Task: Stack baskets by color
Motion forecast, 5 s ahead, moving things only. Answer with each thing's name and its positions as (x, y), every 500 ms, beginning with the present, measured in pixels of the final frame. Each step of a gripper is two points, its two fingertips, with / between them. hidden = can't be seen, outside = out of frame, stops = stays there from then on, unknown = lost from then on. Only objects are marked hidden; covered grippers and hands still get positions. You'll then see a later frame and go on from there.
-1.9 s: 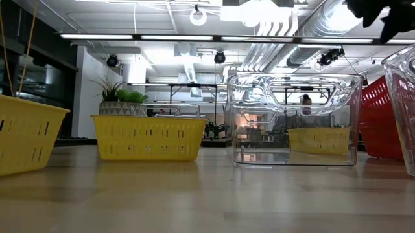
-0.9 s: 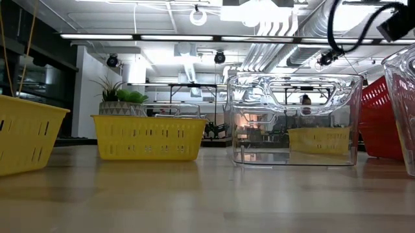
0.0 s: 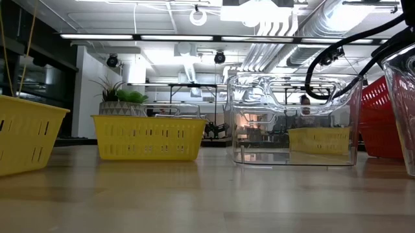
red plastic basket: (397, 107) (398, 107) (403, 118) (401, 122) (399, 125) (398, 131) stops
robot's left gripper: outside outside outside outside outside outside outside outside outside (144, 42)/(139, 27) (80, 94)/(59, 87)
robot's right gripper: outside outside outside outside outside outside (399, 63)/(387, 66) (302, 9)/(297, 24) outside outside outside

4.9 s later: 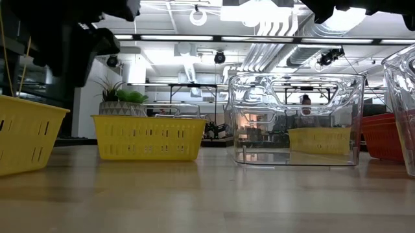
yellow plastic basket: (13, 134) (13, 134) (13, 134) (35, 81) (92, 6) (116, 34) (139, 62) (150, 83) (143, 94) (142, 105) (148, 132)
robot's left gripper: (85, 89)/(67, 82) (54, 113)/(22, 108) (41, 141)/(14, 142) (48, 84)/(48, 84) outside (142, 33)/(142, 33) (127, 67)/(127, 67) (121, 91)/(121, 91) (111, 100)/(111, 100) (115, 90)/(118, 89) (131, 61)/(140, 58)
robot's right gripper: outside outside outside outside outside outside outside/(285, 0) stops

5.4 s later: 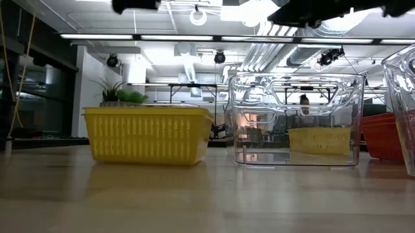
yellow plastic basket: (320, 140) (320, 140) (320, 140) (320, 140) (320, 140) (320, 140) (323, 140) (327, 140) (328, 140) (325, 131) (316, 109)
robot's left gripper: (157, 9)/(160, 3) (156, 0)/outside outside outside outside (163, 15)/(160, 2) (151, 15)/(148, 2) (151, 17)/(149, 4) (151, 18)/(149, 5) stops
robot's right gripper: (268, 18)/(274, 21) (268, 22)/(276, 30) (298, 41)/(313, 46) (330, 103)/(345, 106) (329, 128)/(346, 130) (330, 134)/(341, 135) (327, 124)/(328, 124) (314, 66)/(314, 66) (323, 118)/(335, 119) (329, 135)/(343, 133) (336, 142)/(339, 141)

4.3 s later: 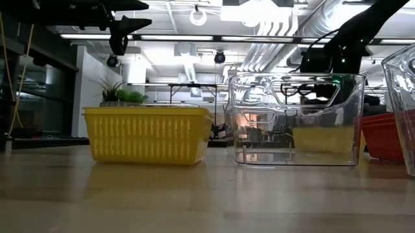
yellow plastic basket: (148, 132) (148, 132) (148, 132) (148, 132) (148, 132) (153, 132) (158, 133) (164, 133) stops
yellow plastic basket: (148, 139) (148, 139) (148, 139) (148, 139) (148, 139) (153, 139) (158, 139) (164, 139) stops
yellow plastic basket: (329, 140) (320, 118) (311, 96) (270, 41) (181, 54) (164, 75) (164, 99) (165, 123) (165, 128) stops
robot's left gripper: (151, 19)/(149, 7) (151, 20)/(149, 8) (151, 20)/(149, 8) (151, 2)/outside outside outside outside outside outside (172, 24)/(173, 16) outside
robot's right gripper: (329, 133)/(344, 131) (331, 141)/(343, 138) (329, 111)/(329, 111) (281, 40)/(281, 40) (192, 56)/(192, 56) (172, 98)/(172, 98) (185, 107)/(185, 107) (197, 85)/(202, 96) (241, 48)/(247, 60) (245, 40)/(252, 56) (239, 12)/(242, 33)

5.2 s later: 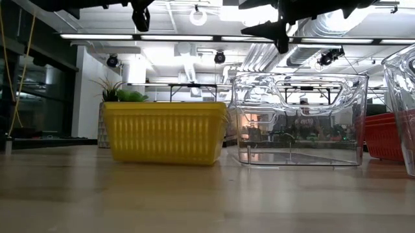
yellow plastic basket: (165, 133) (165, 133) (165, 133) (165, 133) (165, 133) (165, 133) (165, 133) (165, 133) (165, 133) (165, 133) (154, 133)
yellow plastic basket: (165, 139) (165, 139) (165, 139) (165, 139) (165, 139) (165, 139) (165, 139) (165, 139) (165, 139) (165, 139) (154, 139)
yellow plastic basket: (165, 128) (165, 128) (165, 128) (165, 128) (165, 128) (165, 128) (165, 128) (165, 128) (165, 128) (164, 128) (154, 128)
clear plastic bin: (298, 120) (298, 120) (298, 120) (298, 120) (298, 120) (298, 120) (298, 120) (298, 120) (298, 120) (297, 120) (286, 119)
clear plastic bin: hidden hidden hidden hidden hidden hidden (197, 64) (235, 46) (270, 36) (275, 49) (273, 64)
robot's left gripper: outside outside (166, 80)/(163, 76) (168, 105)/(164, 108) (164, 127)/(159, 130) (166, 111)/(166, 111) (191, 37)/(191, 37) outside outside (282, 22)/(282, 22) (281, 42)/(281, 42)
robot's right gripper: (239, 10)/(242, 31) (239, 10)/(242, 31) (239, 11)/(242, 32) outside outside outside outside outside outside stops

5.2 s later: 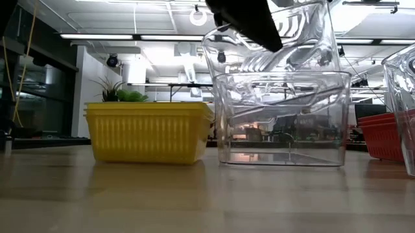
clear plastic bin: (272, 70) (280, 91) (281, 99) stops
clear plastic bin: (412, 109) (412, 109) (412, 109) (412, 109) (412, 109) (412, 109) (412, 109) (412, 109) (409, 110) (402, 113) (402, 113)
robot's left gripper: (278, 49)/(278, 49) (275, 52)/(278, 51) outside outside outside outside outside outside stops

